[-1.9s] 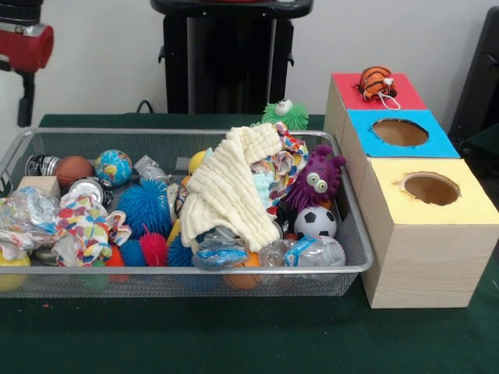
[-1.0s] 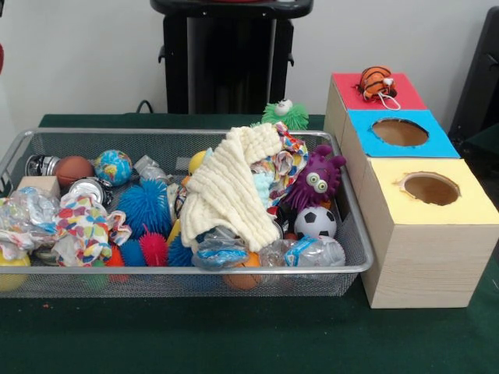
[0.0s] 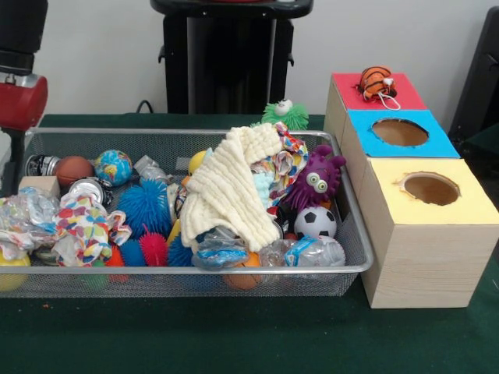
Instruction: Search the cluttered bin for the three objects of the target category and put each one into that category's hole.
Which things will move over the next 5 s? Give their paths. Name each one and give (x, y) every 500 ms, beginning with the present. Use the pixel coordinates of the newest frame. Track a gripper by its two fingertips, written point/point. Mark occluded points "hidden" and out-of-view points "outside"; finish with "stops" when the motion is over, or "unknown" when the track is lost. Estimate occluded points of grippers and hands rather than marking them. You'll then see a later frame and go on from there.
crumpled polka-dot paper: (66, 231) (66, 231) (66, 231) (66, 231) (66, 231) (66, 231) (66, 228) (64, 217) (64, 207) (74, 192) (102, 183)
crushed clear plastic bottle: (33, 212) (33, 212) (33, 212) (33, 212) (33, 214) (35, 216) (37, 204) (43, 192) (47, 182) (61, 180) (78, 179)
glass jar with metal lid: (55, 243) (55, 243) (55, 243) (55, 243) (55, 243) (55, 243) (54, 239) (52, 232) (56, 226) (60, 224) (64, 226)
crushed black drink can: (90, 194) (90, 194) (90, 194) (90, 194) (90, 194) (90, 194) (91, 194) (97, 191) (104, 187) hidden hidden
gripper: outside (15, 202)/outside (16, 225)/outside (7, 253)/outside (35, 270)/outside (51, 267)/(16, 262) (56, 229)/(25, 223) (53, 212)/(23, 206) (57, 207)/(30, 200) (90, 196)/(68, 189) (133, 190)/(115, 184)

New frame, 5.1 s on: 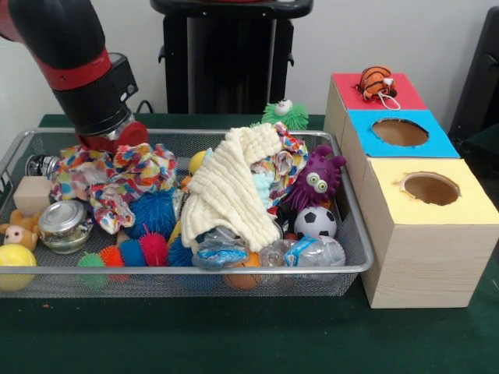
crumpled polka-dot paper: (112, 181) (129, 178) (132, 181) (140, 186) stops
gripper: (142, 189)/(125, 184) (160, 182)/(143, 177) (177, 175)/(157, 171) (221, 148)/(196, 145) (211, 110)/(185, 107) (137, 109)/(107, 103) (73, 108)/(41, 100) (12, 117)/outside outside outside outside

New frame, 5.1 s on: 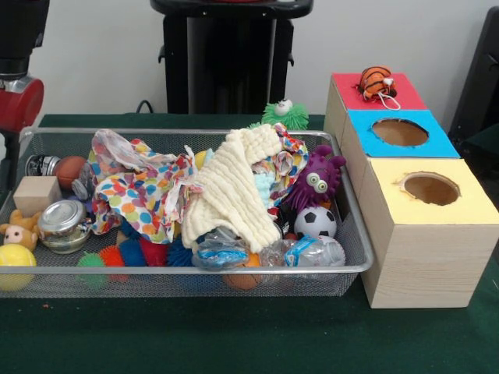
glass jar with metal lid: (65, 227) (65, 227) (65, 227) (65, 227) (65, 227) (65, 227) (65, 227) (65, 227) (65, 227) (65, 221) (69, 215)
gripper: outside outside (8, 228)/outside (34, 252)/outside (45, 260)/(7, 252) (37, 257)/(0, 249) (26, 250)/outside (32, 243)/outside (40, 233)/(8, 225) (51, 236)/(21, 229) (56, 238)/(28, 231)

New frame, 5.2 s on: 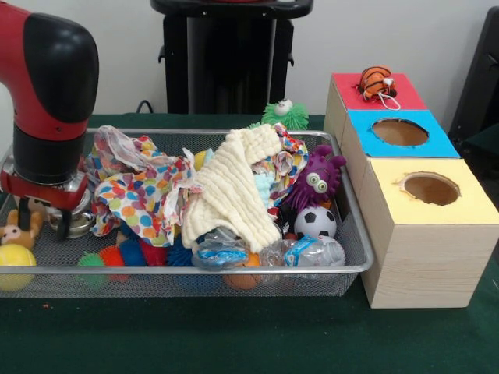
tan plush animal: (20, 230) (19, 231) (19, 231) (17, 231) (13, 230) (17, 233) (15, 231) (7, 194) (5, 136) (32, 88) (96, 57)
gripper: (52, 237)/(23, 230) (42, 238)/(13, 231) (41, 240)/(12, 233) (37, 243)/(7, 236) (25, 245)/outside (4, 249)/outside outside outside outside outside (62, 73)/(62, 73)

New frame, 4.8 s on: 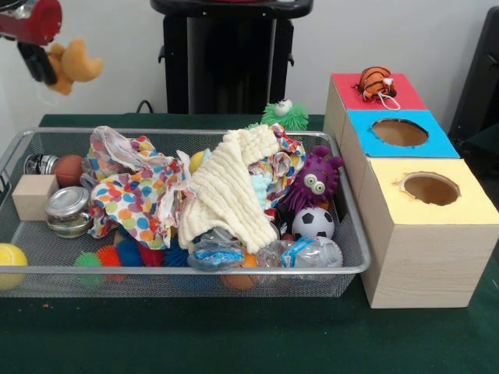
tan plush animal: (72, 66) (133, 42) (173, 26) (216, 14) (247, 22) (268, 39) (298, 42) (336, 36) (349, 60) (354, 72) (372, 63)
gripper: (32, 82)/(32, 82) (102, 60)/(102, 60) (137, 45)/(137, 45) (190, 34)/(190, 34) (219, 39)/(219, 39) (240, 57)/(240, 57) (273, 59)/(273, 59) (314, 50)/(314, 50) (324, 77)/(324, 77) (325, 91)/(325, 91) (347, 79)/(347, 79)

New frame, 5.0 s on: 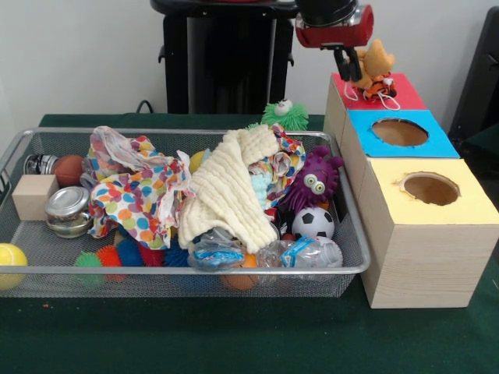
tan plush animal: (372, 63) (384, 58) (389, 55) (390, 57) (385, 68) (384, 78) (384, 86) (385, 89) (386, 87) (382, 80) (380, 85)
gripper: (347, 79)/(347, 79) (360, 73)/(360, 73) (365, 70)/(365, 70) (371, 72)/(371, 72) (364, 89)/(364, 89) (365, 96)/(365, 96) (366, 105)/(366, 105) (370, 116)/(367, 116) (370, 112)/(366, 113) (365, 95)/(361, 95) (347, 83)/(347, 83)

